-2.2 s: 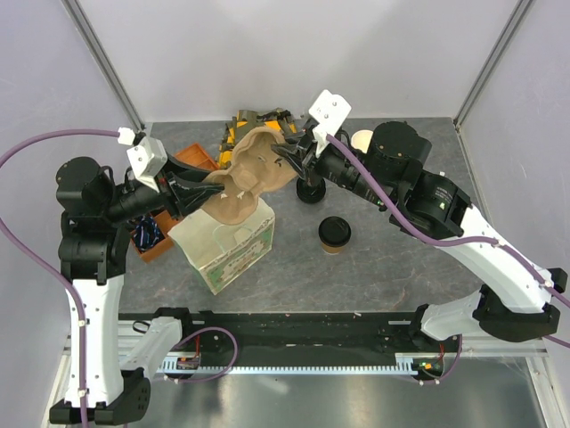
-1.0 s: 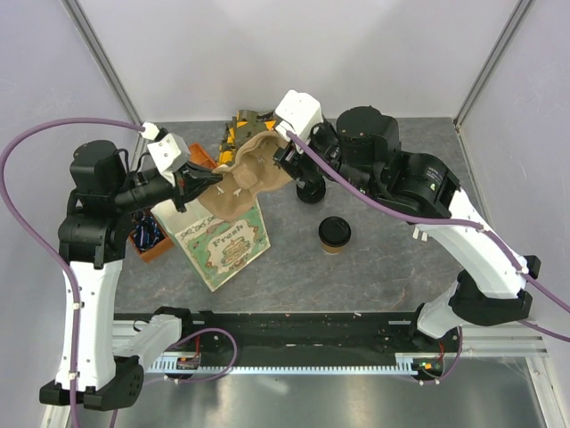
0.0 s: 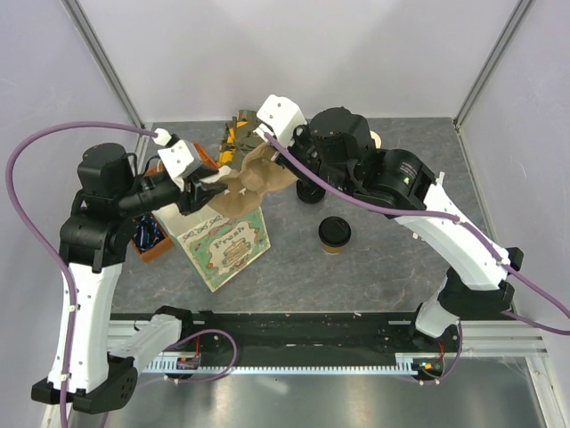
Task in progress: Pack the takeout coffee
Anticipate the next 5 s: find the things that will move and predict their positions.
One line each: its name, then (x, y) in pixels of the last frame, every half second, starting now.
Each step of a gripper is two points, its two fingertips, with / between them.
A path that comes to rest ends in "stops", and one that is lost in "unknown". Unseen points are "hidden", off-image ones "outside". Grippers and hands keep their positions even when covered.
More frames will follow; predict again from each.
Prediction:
brown pulp cup carrier: (250, 182) (252, 184) (258, 167) (262, 147) (263, 145) (267, 185) (259, 209) (252, 212) (243, 225) (229, 243) (223, 246)
green printed paper bag: (216, 234) (216, 230) (216, 231) (216, 230) (216, 230) (218, 232) (220, 236) (224, 240) (227, 239) (224, 243) (219, 242)
robot's left gripper: (219, 171)/(227, 185) (167, 125)/(198, 141) (122, 153)/(144, 149) (151, 190)/(168, 195) (182, 199)/(190, 206) (197, 203)/(197, 203) (198, 212)/(198, 212) (201, 217)/(201, 217) (202, 222)/(202, 222) (199, 218)/(199, 218) (197, 216)/(197, 216)
robot's right gripper: (281, 147)/(281, 147) (282, 150)/(282, 150) (293, 139)/(293, 139) (300, 123)/(300, 123) (301, 122)/(301, 122) (299, 157)/(299, 157) (287, 188)/(287, 188) (284, 186)/(284, 186) (270, 201)/(270, 201) (256, 214)/(256, 214) (249, 215)/(249, 215)

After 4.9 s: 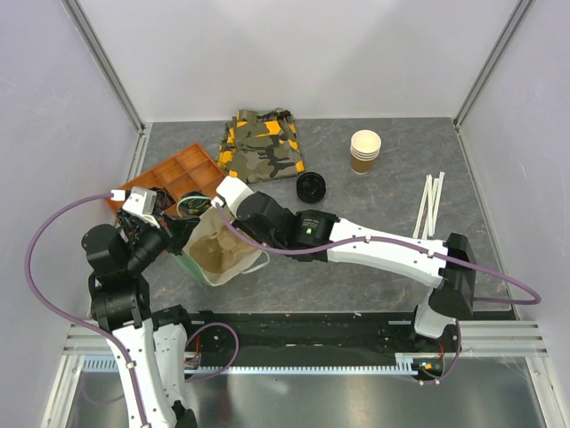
brown pulp cup carrier: (224, 247) (221, 244) (219, 242) (217, 240) (216, 238) (222, 238) (232, 242) (233, 252) (232, 259) stops
green printed paper bag: (220, 244) (216, 238) (214, 235) (213, 232) (212, 229) (217, 233) (228, 245) (229, 252) (229, 255) stops
robot's left gripper: (197, 216)/(197, 216) (197, 216)/(197, 216) (198, 214)/(198, 214) (201, 214)/(201, 214) (197, 206)/(197, 206) (189, 202)/(189, 202) (208, 212)/(208, 212) (204, 219)/(204, 219) (198, 225)/(198, 225) (200, 230)/(200, 230) (203, 236)/(203, 236)
robot's right gripper: (251, 216)/(251, 216) (243, 212)/(243, 212) (237, 214)/(237, 214) (233, 213)/(233, 213) (231, 216)/(231, 216) (231, 215)/(231, 215) (244, 223)/(244, 223) (250, 230)/(250, 230) (248, 232)/(248, 232) (247, 233)/(250, 227) (241, 227)/(246, 218)

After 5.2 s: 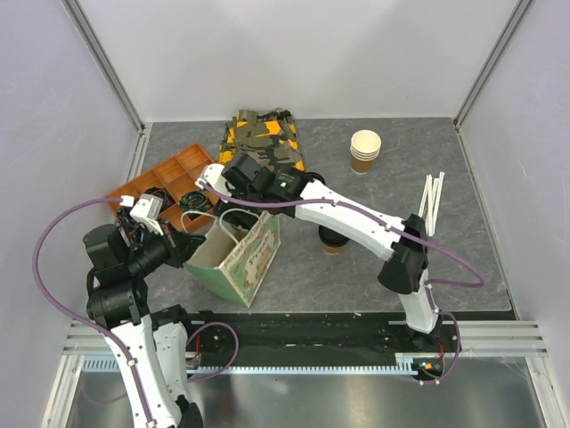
brown pulp cup carrier: (236, 261) (237, 261) (244, 264) stops
green printed paper bag: (234, 257) (236, 257) (245, 258) (249, 260) (245, 257) (247, 259) (250, 261) (249, 261) stops
robot's left gripper: (203, 235)/(203, 235) (210, 237)/(210, 237) (216, 238)/(216, 238) (219, 241)/(219, 241) stops
robot's right gripper: (235, 227)/(244, 210) (243, 222)/(253, 193) (253, 195)/(270, 159) (275, 188)/(296, 158) (325, 209)/(346, 186) (335, 236)/(352, 212) (329, 239)/(346, 216) (327, 239)/(343, 216) (307, 196)/(321, 177) (287, 223)/(297, 201) (270, 219)/(278, 195)

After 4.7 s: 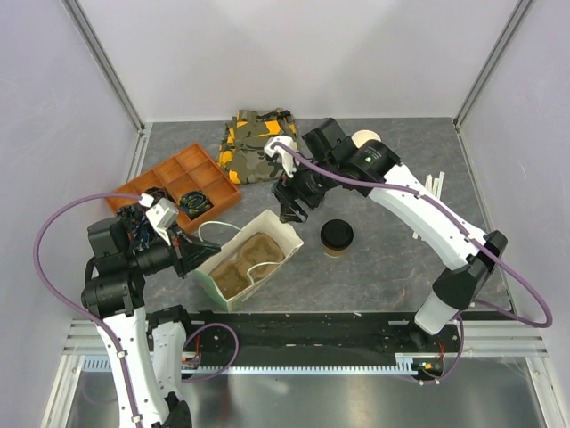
brown pulp cup carrier: (247, 266) (246, 265) (248, 265) (249, 264) (249, 264) (247, 264) (246, 263) (245, 261) (246, 255) (247, 250) (251, 249)
green printed paper bag: (248, 259) (246, 258) (247, 259) (249, 257) (247, 254) (244, 253) (242, 252) (241, 251) (243, 247) (245, 244) (254, 246)
robot's left gripper: (219, 246)/(219, 246) (219, 244)/(219, 244) (216, 241)/(220, 246) (190, 208)/(211, 226) (200, 203)/(208, 216) (216, 209)/(227, 221) (224, 213)/(235, 223) (229, 223)/(230, 224) stops
robot's right gripper: (281, 220)/(291, 198) (269, 219)/(277, 194) (274, 207)/(274, 207) (274, 203)/(274, 203) (270, 198)/(270, 198) (266, 198)/(266, 198) (264, 196)/(264, 196) (262, 194)/(262, 194) (253, 189)/(262, 162) (269, 226)/(269, 212) (300, 248)/(298, 233)

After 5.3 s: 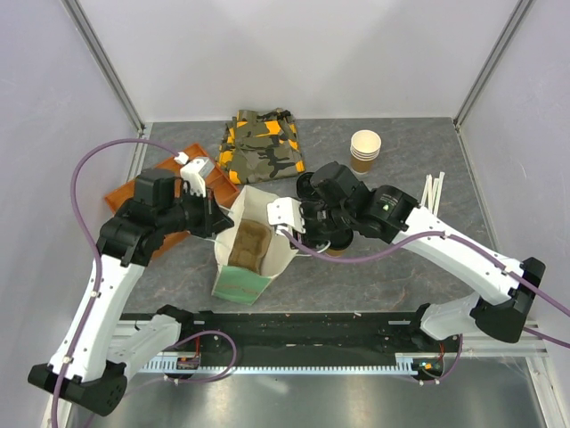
brown pulp cup carrier: (249, 250) (268, 252) (264, 250) (266, 250) stops
green printed paper bag: (253, 246) (262, 249) (258, 245) (259, 244) (258, 244) (258, 244) (258, 244) (258, 244) (258, 244) (261, 245) (264, 246)
brown coffee cup with black lid: (337, 238) (337, 238) (337, 238) (337, 238) (337, 238) (337, 238) (337, 238) (337, 237) (337, 236) (333, 214) (333, 170)
robot's left gripper: (233, 222)/(233, 222) (238, 225)/(238, 225) (242, 223)/(242, 223) (242, 221)/(242, 221) (242, 221)/(242, 221) (242, 221)/(242, 221) (241, 221)/(241, 221) (241, 221)/(241, 221) (242, 221)/(242, 221) (243, 222)/(243, 222) (248, 227)/(248, 227)
robot's right gripper: (294, 243)/(291, 220) (270, 194)/(283, 156) (296, 201)/(307, 166) (312, 175)/(332, 148) (340, 231)/(356, 207) (331, 239)/(345, 215) (329, 242)/(343, 219) (331, 243)/(343, 222) (332, 241)/(343, 222) (327, 222)/(339, 202) (333, 173)/(351, 151)

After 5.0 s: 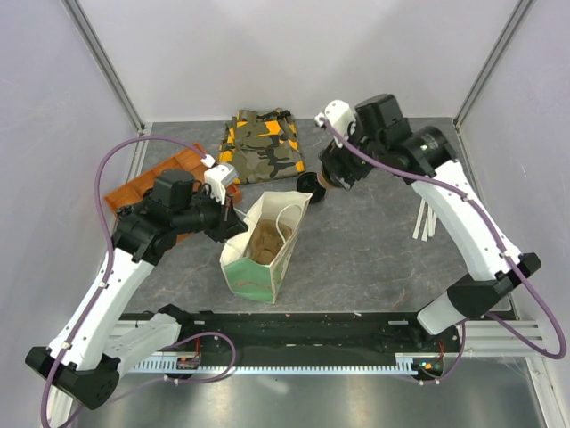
brown pulp cup carrier: (268, 250) (275, 249) (277, 250) (279, 251) (280, 252) (280, 253) (281, 255) (281, 258) (280, 259) stops
green printed paper bag: (264, 246) (272, 248) (275, 247) (275, 246) (276, 246) (277, 248) (279, 252) (277, 255) (275, 256) stops
brown coffee cup with black lid: (335, 172) (315, 150) (291, 186) (293, 204) (294, 212) (296, 223) (292, 226) (291, 234) (290, 238) (288, 241) (285, 244)
robot's left gripper: (248, 227)/(248, 227) (257, 227)/(257, 227) (260, 220)/(260, 220) (261, 220)/(261, 220) (264, 222)/(264, 222) (264, 223)/(264, 223) (265, 224)/(265, 224) (263, 230)/(263, 230) (262, 231)/(262, 231) (251, 227)/(251, 227) (250, 228)/(250, 228)
robot's right gripper: (333, 178)/(350, 157) (319, 159)/(336, 134) (300, 200)/(307, 168) (306, 219)/(309, 186) (297, 222)/(302, 193) (298, 229)/(306, 203) (293, 230)/(301, 204) (294, 241)/(300, 216) (288, 239)/(295, 215) (285, 241)/(291, 217) (286, 243)/(290, 219)

